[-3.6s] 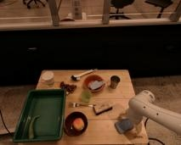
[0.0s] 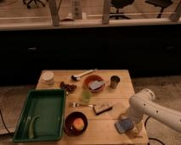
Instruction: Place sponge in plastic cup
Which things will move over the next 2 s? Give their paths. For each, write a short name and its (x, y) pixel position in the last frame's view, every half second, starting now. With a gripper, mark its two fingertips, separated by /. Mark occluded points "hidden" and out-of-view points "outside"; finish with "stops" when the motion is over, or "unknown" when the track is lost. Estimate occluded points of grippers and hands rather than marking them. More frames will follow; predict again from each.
robot's right gripper: (139, 132)/(122, 117) (139, 133)/(122, 118) (138, 135)/(121, 118) (134, 134)/(121, 121) (128, 128)/(125, 125)

